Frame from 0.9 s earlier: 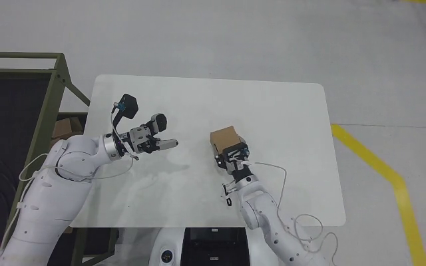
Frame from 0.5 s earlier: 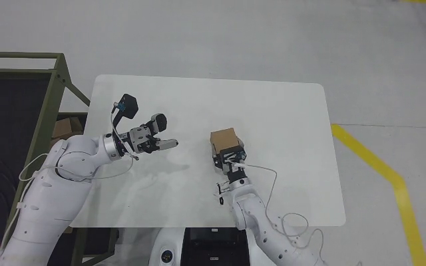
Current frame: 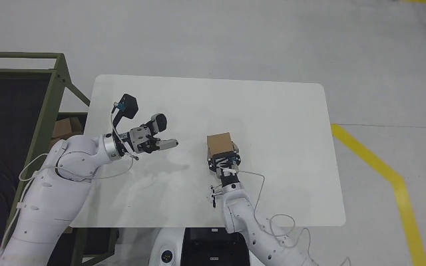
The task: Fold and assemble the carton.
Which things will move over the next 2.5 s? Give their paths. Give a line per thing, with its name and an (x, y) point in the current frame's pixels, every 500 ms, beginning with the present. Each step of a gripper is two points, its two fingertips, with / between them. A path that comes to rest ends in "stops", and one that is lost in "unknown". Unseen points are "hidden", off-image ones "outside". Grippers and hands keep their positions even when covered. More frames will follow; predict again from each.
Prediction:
small brown cardboard box: (220, 146) (210, 156) (205, 158) (201, 155) stops
left gripper: (178, 142)/(162, 117) (178, 142)/(162, 117) (178, 142)/(162, 117) (178, 141)/(161, 116) (180, 139)/(159, 115) (178, 135)/(149, 118)
right gripper: (208, 147)/(232, 142) (198, 158)/(222, 150) (195, 165)/(223, 155) (195, 171)/(233, 156) (205, 173)/(246, 155) (232, 172)/(272, 147)

